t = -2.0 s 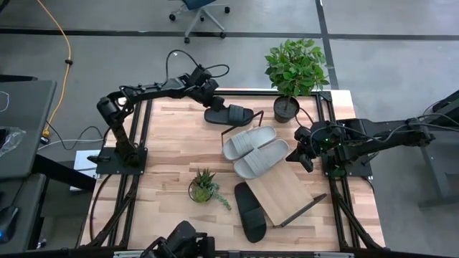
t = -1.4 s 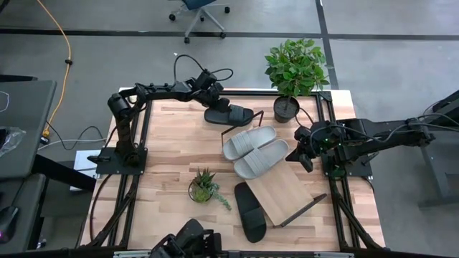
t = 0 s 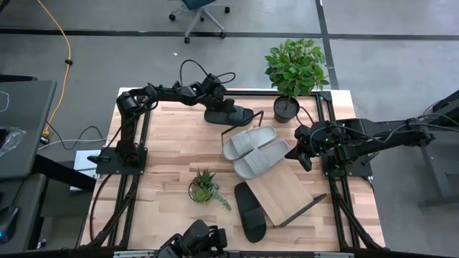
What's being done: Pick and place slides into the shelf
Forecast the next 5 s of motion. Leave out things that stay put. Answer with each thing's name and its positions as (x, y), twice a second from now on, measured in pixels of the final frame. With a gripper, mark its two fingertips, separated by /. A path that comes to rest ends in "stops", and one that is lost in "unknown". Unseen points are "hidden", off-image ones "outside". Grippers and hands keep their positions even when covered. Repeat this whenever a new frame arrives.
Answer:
black slide sandal: (229, 115) (229, 115) (229, 115) (230, 114) (231, 111) (229, 95) (224, 82) (220, 94) (223, 115) (235, 128) (241, 133)
robot's left gripper: (231, 111)/(236, 112) (233, 114)/(238, 114) (236, 113)/(236, 113) (236, 113)/(236, 113) (238, 112)/(238, 112) (237, 95)/(237, 95) (227, 81)/(227, 81) (226, 101)/(226, 101) (229, 120)/(229, 120) (241, 134)/(241, 134) (244, 137)/(244, 137)
robot's right gripper: (285, 157)/(285, 157) (286, 157)/(286, 157) (286, 157)/(286, 157) (286, 157)/(286, 157) (286, 157)/(286, 157) (286, 158)/(286, 157) (286, 160)/(286, 160) (288, 166)/(288, 166) (281, 144)/(281, 144) (279, 141)/(278, 134) (275, 136)/(275, 129)

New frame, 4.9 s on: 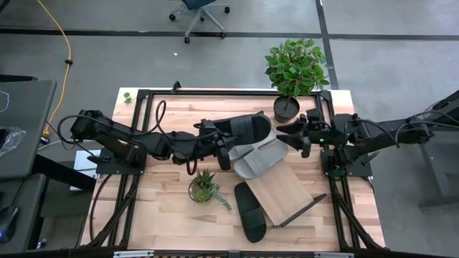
black slide sandal: (240, 131) (245, 138) (247, 138) (262, 142) (277, 146) (289, 149) (299, 150) (294, 158) (286, 167) (286, 170) (284, 176)
robot's left gripper: (244, 136)/(244, 136) (249, 142)/(249, 142) (250, 144)/(250, 144) (249, 141)/(252, 147) (248, 139)/(251, 147) (243, 128)/(246, 137) (244, 130)/(247, 139) stops
robot's right gripper: (277, 136)/(277, 129) (270, 139)/(269, 131) (267, 137)/(268, 134) (274, 128)/(274, 127) (298, 133)/(298, 132) (308, 147)/(308, 147) (319, 143)/(319, 143) (314, 150)/(314, 150) (307, 155)/(306, 156) (307, 158)/(307, 158) (302, 164)/(302, 164)

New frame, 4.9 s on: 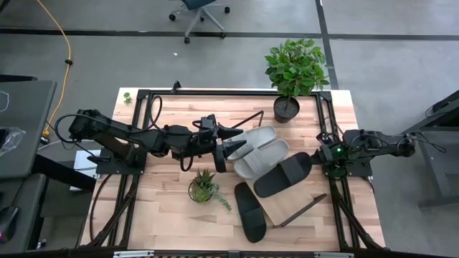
black slide sandal: (283, 175) (285, 179) (285, 179) (283, 174) (280, 180) (284, 188) (287, 193) (288, 194) stops
robot's right gripper: (302, 162)/(302, 163) (303, 167)/(303, 167) (304, 167)/(304, 167) (301, 163)/(301, 163) (297, 168)/(297, 168) (302, 175)/(302, 176) (304, 179)/(304, 179) (306, 181)/(306, 181) (306, 185)/(306, 185) stops

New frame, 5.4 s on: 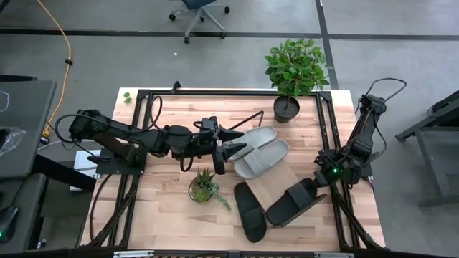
robot's left gripper: (245, 135)/(247, 144) (245, 134)/(247, 144) (245, 134)/(247, 144) (245, 134)/(247, 144) (245, 134)/(247, 144) (245, 134)/(247, 144) (245, 134)/(247, 144) (246, 145)/(248, 154) (265, 156)/(264, 160) (270, 173)/(269, 176) (273, 182)/(272, 186)

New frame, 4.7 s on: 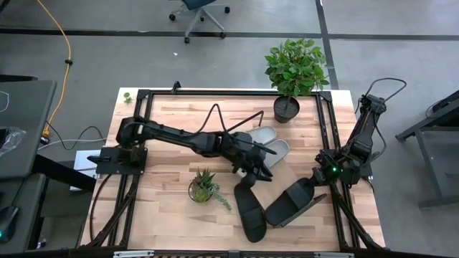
robot's left gripper: (272, 176)/(272, 180) (273, 185)/(273, 189) (267, 202)/(266, 206) stops
robot's right gripper: (305, 185)/(309, 186) (305, 186)/(309, 186) (305, 185)/(309, 186) (305, 185)/(308, 186) (304, 184)/(307, 184) (303, 182)/(306, 183) (302, 176)/(305, 177) (300, 170)/(303, 171) (301, 169)/(301, 169) (300, 171)/(300, 171) (297, 172)/(297, 172)

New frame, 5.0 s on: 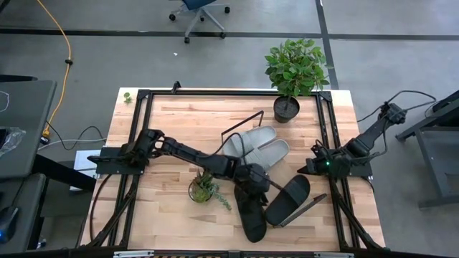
robot's left gripper: (268, 203)/(267, 205) (251, 181)/(251, 182) (245, 169)/(245, 169) (241, 168)/(241, 168) (241, 168)/(241, 168) (244, 181)/(244, 181) (245, 195)/(243, 200) (252, 201)/(250, 208) (251, 210)/(250, 216) (252, 207)/(252, 214) (251, 214)/(251, 220)

